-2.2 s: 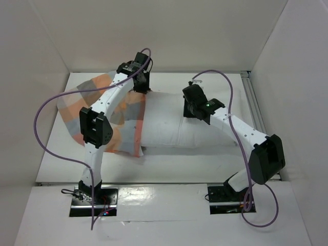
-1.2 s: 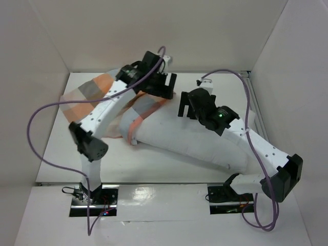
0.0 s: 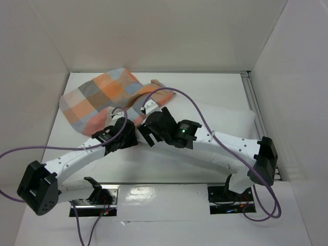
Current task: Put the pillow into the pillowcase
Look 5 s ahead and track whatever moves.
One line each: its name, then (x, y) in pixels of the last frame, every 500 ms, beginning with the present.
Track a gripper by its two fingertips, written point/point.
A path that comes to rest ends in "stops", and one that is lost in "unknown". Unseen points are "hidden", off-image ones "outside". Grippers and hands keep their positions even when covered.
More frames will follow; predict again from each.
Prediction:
white pillow: (192, 130) (192, 129) (188, 122) (185, 114) (182, 109) (182, 108) (182, 101) (183, 104) (184, 104) (176, 105) (176, 112)
orange and grey checked pillowcase: (110, 101) (110, 100) (108, 101) (105, 102) (104, 103) (104, 103) (103, 105) (105, 112) (107, 110) (113, 103) (122, 95)
robot's left gripper: (125, 143)/(136, 141) (132, 136)/(132, 136) (148, 115)/(148, 115) (133, 135)/(140, 135) (117, 134)/(132, 130) (131, 126)/(131, 126) (153, 127)/(153, 127) (144, 102)/(154, 103) (139, 92)/(151, 92) (150, 89)/(150, 89) (185, 93)/(185, 93)
robot's right gripper: (149, 135)/(165, 123) (163, 124)/(163, 124) (172, 92)/(172, 92) (159, 114)/(159, 114) (158, 114)/(158, 114) (158, 113)/(158, 113) (160, 105)/(160, 105) (159, 105)/(177, 105) (219, 85)/(235, 92) (216, 105)/(216, 105) (200, 109)/(200, 109)

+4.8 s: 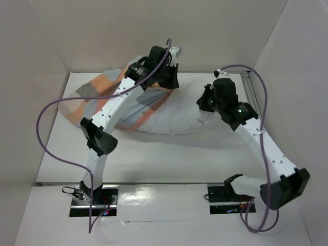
white pillow: (171, 106) (181, 119) (187, 112) (189, 110) (189, 110) (189, 108) (181, 100) (175, 102) (175, 120) (187, 119) (205, 97)
orange and grey checked pillowcase: (117, 98) (127, 92) (122, 92) (121, 92) (121, 92) (120, 92) (120, 113) (121, 124) (136, 107) (141, 104) (135, 112)
robot's left gripper: (179, 87)/(179, 87) (179, 98)/(191, 101) (123, 93)/(142, 94) (118, 138)/(133, 135) (124, 126)/(136, 124) (135, 116)/(135, 116) (173, 107)/(173, 107) (170, 107)/(170, 107) (179, 80)/(179, 80) (174, 93)/(174, 93) (187, 78)/(187, 78)
robot's right gripper: (198, 102)/(198, 102) (204, 127)/(213, 130) (178, 95)/(198, 94) (162, 119)/(179, 111) (166, 122)/(183, 114) (179, 121)/(187, 117) (184, 87)/(184, 87) (181, 96)/(181, 96) (182, 112)/(182, 112) (195, 99)/(195, 99) (200, 63)/(218, 68)

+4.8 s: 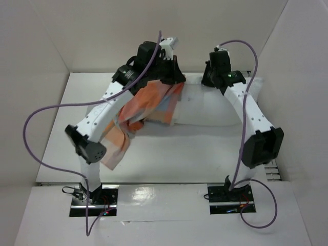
white pillow: (205, 101) (204, 90) (198, 79) (196, 77) (199, 85) (202, 95) (206, 105) (199, 107) (188, 110) (184, 114) (183, 114)
orange and grey checked pillowcase: (136, 113) (134, 111) (139, 97) (140, 94) (142, 93) (144, 91) (147, 89) (141, 95) (131, 106) (131, 115) (131, 115)
robot's left gripper: (185, 80)/(185, 80) (171, 66)/(186, 67) (158, 59)/(172, 60) (148, 99)/(161, 100) (148, 109)/(162, 111) (155, 117)/(170, 121) (161, 114)/(170, 115) (176, 108)/(176, 108) (177, 129)/(177, 129) (161, 79)/(175, 82) (161, 90)/(173, 92)
robot's right gripper: (203, 81)/(206, 81) (209, 61)/(229, 66) (206, 92)/(224, 95) (201, 89)/(206, 90) (202, 98)/(202, 98) (202, 111)/(202, 111) (201, 112)/(201, 112) (198, 111)/(198, 111) (187, 114)/(187, 114) (193, 98)/(211, 102) (221, 105)/(236, 114)

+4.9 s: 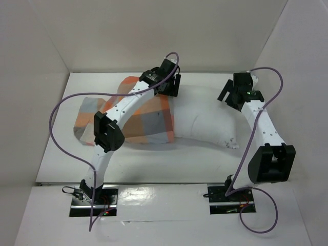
white pillow: (183, 114) (180, 115) (174, 109) (175, 113) (175, 114) (175, 114) (175, 113) (171, 105) (168, 101) (173, 122) (166, 123)
orange and grey checked pillowcase: (131, 115) (130, 114) (135, 101) (129, 96) (128, 96) (128, 96) (129, 96) (134, 94) (133, 98) (122, 124) (108, 125)
robot's left gripper: (161, 91)/(174, 93) (168, 89)/(168, 89) (196, 97)/(196, 97) (179, 96)/(192, 102) (137, 139)/(151, 142) (142, 128)/(153, 130) (147, 129)/(147, 129) (181, 119)/(181, 119) (178, 110)/(178, 110) (168, 106)/(168, 106) (165, 92)/(170, 92)
robot's right gripper: (222, 100)/(239, 108) (218, 112)/(218, 112) (196, 106)/(196, 106) (199, 110)/(215, 117) (205, 113)/(222, 119) (199, 125)/(216, 129) (194, 134)/(210, 137) (187, 132)/(187, 132) (193, 120)/(193, 120) (215, 122)/(215, 122) (196, 113)/(204, 115)

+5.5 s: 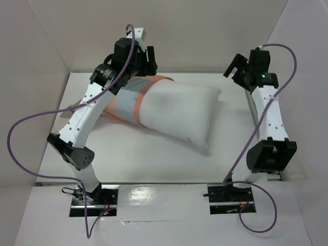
white pillow: (165, 108) (165, 108) (164, 111) (162, 119) (160, 127) (159, 126) (164, 117) (169, 106) stops
orange and grey checked pillowcase: (118, 99) (117, 97) (118, 104) (120, 118) (122, 132) (121, 132) (133, 114) (146, 96) stops
robot's left gripper: (143, 66)/(157, 67) (134, 91)/(149, 93) (137, 94)/(137, 94) (194, 97)/(194, 97) (173, 110)/(184, 114) (142, 131)/(153, 132) (135, 133)/(138, 134) (148, 123)/(159, 127) (142, 135)/(158, 139) (145, 128)/(159, 131) (150, 129)/(157, 130)
robot's right gripper: (224, 75)/(240, 84) (204, 111)/(218, 117) (198, 116)/(208, 120) (191, 102)/(191, 102) (195, 117)/(197, 118) (198, 111)/(212, 115) (188, 127)/(188, 127) (196, 124)/(196, 124) (196, 121)/(196, 121) stops

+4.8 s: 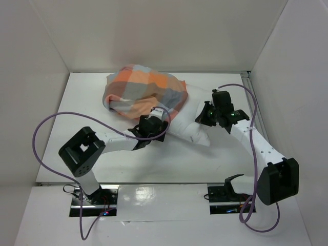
white pillow: (169, 105) (169, 105) (168, 137) (177, 121) (177, 122) (172, 111) (175, 103) (174, 105) (169, 103) (169, 132) (170, 130)
orange and grey checked pillowcase: (145, 94) (145, 94) (145, 149) (140, 111) (146, 104) (139, 94) (142, 89) (142, 89) (139, 91) (128, 147) (129, 145)
robot's left gripper: (147, 128)/(162, 132) (153, 128)/(153, 128) (191, 115)/(191, 115) (169, 102)/(169, 102) (172, 114)/(172, 114) (167, 83)/(182, 84) (155, 69)/(172, 72) (160, 98)/(170, 102) (177, 105)/(177, 105) (196, 112)/(196, 112) (197, 102)/(197, 102)
robot's right gripper: (197, 120)/(197, 120) (197, 120)/(197, 120) (195, 102)/(195, 102) (210, 119)/(210, 119) (208, 131)/(208, 131) (205, 98)/(216, 106) (219, 90)/(233, 99) (205, 113)/(217, 121) (200, 113)/(200, 113) (194, 110)/(194, 110) (198, 109)/(198, 109)

